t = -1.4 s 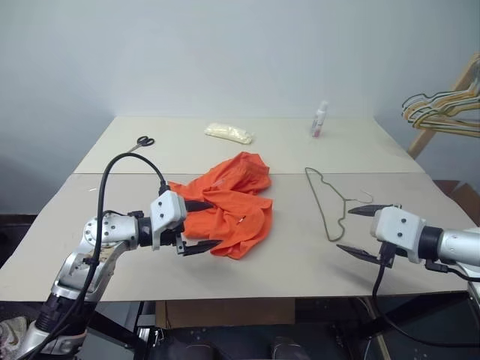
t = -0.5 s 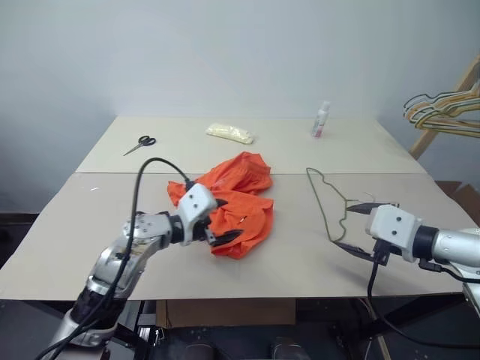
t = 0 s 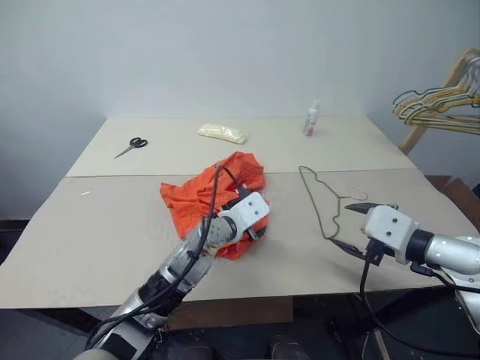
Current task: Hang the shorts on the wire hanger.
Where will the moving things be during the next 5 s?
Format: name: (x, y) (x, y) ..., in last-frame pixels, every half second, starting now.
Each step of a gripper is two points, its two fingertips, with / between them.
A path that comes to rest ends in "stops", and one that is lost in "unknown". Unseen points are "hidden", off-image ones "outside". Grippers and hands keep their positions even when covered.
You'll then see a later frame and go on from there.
orange shorts: (220, 204) (214, 212) (209, 219) (203, 223) (200, 223) (197, 223) (197, 223) (197, 223) (197, 222) (196, 227) (195, 229)
left gripper: (249, 197)/(267, 228) (227, 217)/(238, 238) (205, 236)/(209, 249) (188, 240)/(189, 249) (204, 237)/(205, 255) (220, 233)/(221, 261) (216, 229)/(221, 254) (209, 223)/(219, 242) (199, 230)/(204, 234) (209, 260)/(206, 268) (197, 285)/(193, 293)
right gripper: (343, 207)/(329, 238) (341, 204)/(326, 235) (338, 201)/(323, 232) (335, 199)/(320, 230) (333, 200)/(318, 231) (330, 201)/(315, 232) (330, 201)/(314, 232) (328, 202)/(313, 232) (325, 204)/(311, 234) (293, 189)/(284, 221) (262, 190)/(268, 219)

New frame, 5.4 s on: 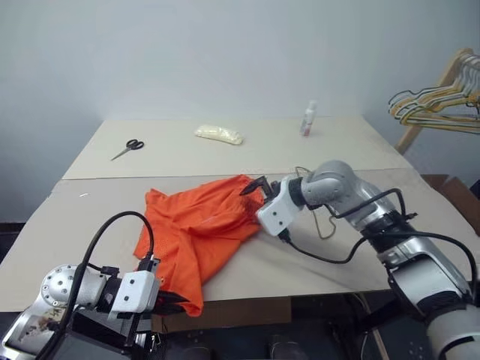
orange shorts: (195, 230) (200, 237) (206, 244) (208, 254) (213, 166) (219, 131) (221, 220) (220, 239) stops
left gripper: (190, 301)/(186, 310) (181, 305)/(179, 315) (173, 309)/(171, 321) (157, 314)/(157, 327) (150, 169)/(150, 179) (153, 109)/(154, 116) (167, 260)/(167, 268) (162, 280)/(152, 313) (176, 236)/(167, 283) (195, 207)/(191, 253) (206, 207)/(204, 252)
right gripper: (239, 194)/(256, 220) (255, 220)/(267, 239) (271, 246)/(278, 257) (287, 269)/(289, 273) (299, 157)/(301, 161) (301, 116)/(302, 120) (286, 229)/(288, 233) (298, 229)/(305, 250) (308, 212)/(307, 231) (320, 217)/(314, 224) (326, 226)/(322, 231)

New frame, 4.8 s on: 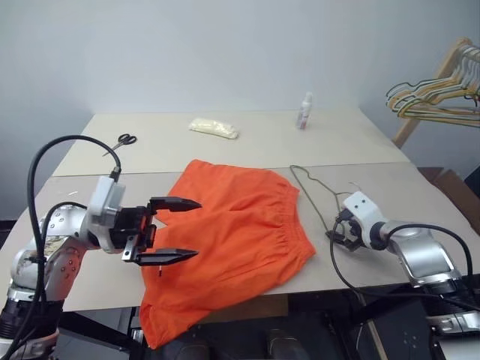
green wire hanger: (330, 202) (324, 201) (318, 200) (313, 182) (304, 130) (271, 124) (263, 135) (255, 136) (240, 130) (241, 130) (246, 130)
left gripper: (203, 206)/(199, 252) (212, 207)/(212, 252) (221, 206)/(224, 250) (232, 180)/(243, 213) (250, 143)/(267, 147) (258, 122)/(260, 125) (253, 134)/(255, 136) (242, 136)/(244, 139) (217, 132)/(218, 137) (216, 134)/(217, 138) (221, 140)/(222, 147)
right gripper: (329, 228)/(325, 233) (320, 221)/(315, 225) (311, 214)/(306, 218) (314, 204)/(312, 207) (308, 168)/(306, 172) (281, 169)/(279, 172) (285, 170)/(275, 180) (291, 174)/(276, 194) (283, 196)/(277, 219) (270, 207)/(269, 225) (266, 216)/(265, 220)

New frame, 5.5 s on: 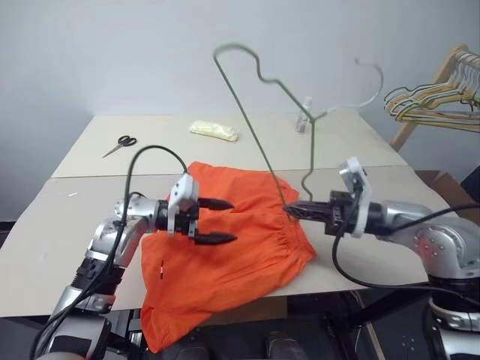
orange shorts: (220, 242) (220, 242) (222, 243) (224, 244) (224, 244) (226, 243) (229, 242) (240, 238) (237, 229) (226, 241) (222, 244)
green wire hanger: (288, 124) (361, 230) (359, 251) (358, 254) (353, 248) (336, 233) (323, 221) (324, 199) (304, 172) (281, 188) (268, 193)
left gripper: (234, 206)/(238, 238) (233, 214)/(229, 250) (234, 216)/(229, 253) (234, 218)/(229, 256) (235, 219)/(230, 256) (236, 219)/(231, 256) (237, 220)/(233, 256) (236, 213)/(234, 250) (232, 161)/(235, 199) (239, 134)/(234, 172) (236, 157)/(230, 184)
right gripper: (283, 207)/(283, 210) (378, 287)/(378, 291) (382, 303)/(383, 307) (381, 304)/(382, 307) (376, 296)/(377, 300) (357, 278)/(358, 282) (338, 263)/(339, 266) (333, 239)/(334, 242) (318, 218)/(319, 220) (310, 223)/(310, 227) (305, 222)/(305, 225)

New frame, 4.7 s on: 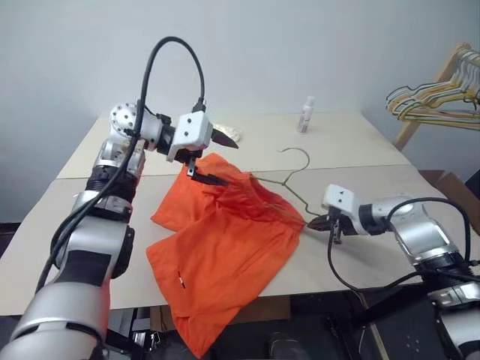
orange shorts: (223, 244) (221, 244) (220, 245) (217, 242) (212, 240) (211, 239) (211, 238) (227, 238) (235, 239) (239, 234) (241, 232)
green wire hanger: (272, 193) (266, 192) (259, 192) (253, 178) (248, 169) (247, 167) (246, 164) (241, 169) (239, 177) (242, 176) (244, 177)
left gripper: (239, 148)/(229, 183) (234, 162)/(230, 184) (230, 177)/(230, 186) (224, 168)/(225, 175) (220, 162)/(222, 168) (219, 160)/(221, 167) (216, 158)/(218, 165) (207, 162)/(210, 170) (204, 168)/(207, 177) (206, 161)/(207, 169) (211, 160)/(211, 166)
right gripper: (307, 223)/(307, 227) (303, 221)/(304, 224) (300, 218)/(301, 222) (316, 196)/(307, 213) (307, 208)/(292, 221) (285, 217)/(275, 223) (280, 218)/(277, 221) (304, 215)/(304, 219) (313, 213)/(314, 217) (313, 200)/(313, 204) (309, 188)/(307, 194)

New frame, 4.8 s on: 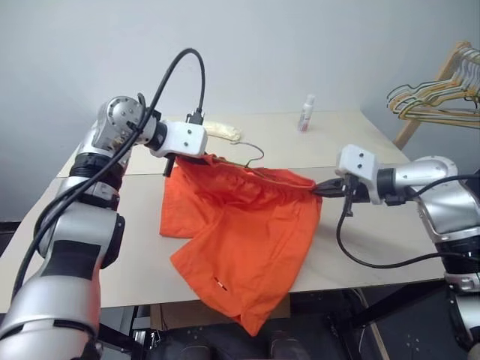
orange shorts: (241, 230) (241, 233) (241, 237) (240, 240) (239, 241) (240, 241) (241, 237) (242, 237) (242, 236) (250, 233) (286, 215)
green wire hanger: (243, 175) (245, 179) (247, 184) (246, 192) (244, 195) (244, 194) (245, 191) (245, 190) (245, 187) (259, 180) (316, 158)
left gripper: (209, 158)/(209, 165) (213, 161)/(212, 168) (216, 165)/(216, 172) (216, 171)/(215, 178) (211, 173)/(210, 178) (212, 173)/(211, 179) (215, 173)/(215, 180) (215, 173)/(215, 180) (216, 170)/(217, 179) (218, 157)/(220, 172) (211, 108)/(224, 142)
right gripper: (312, 188)/(311, 192) (305, 187)/(301, 198) (297, 187)/(291, 204) (295, 191)/(289, 213) (307, 207)/(302, 230) (289, 204)/(285, 215) (277, 193)/(275, 198) (281, 191)/(277, 207) (285, 191)/(277, 203) (293, 197)/(290, 201) (338, 187)/(336, 191)

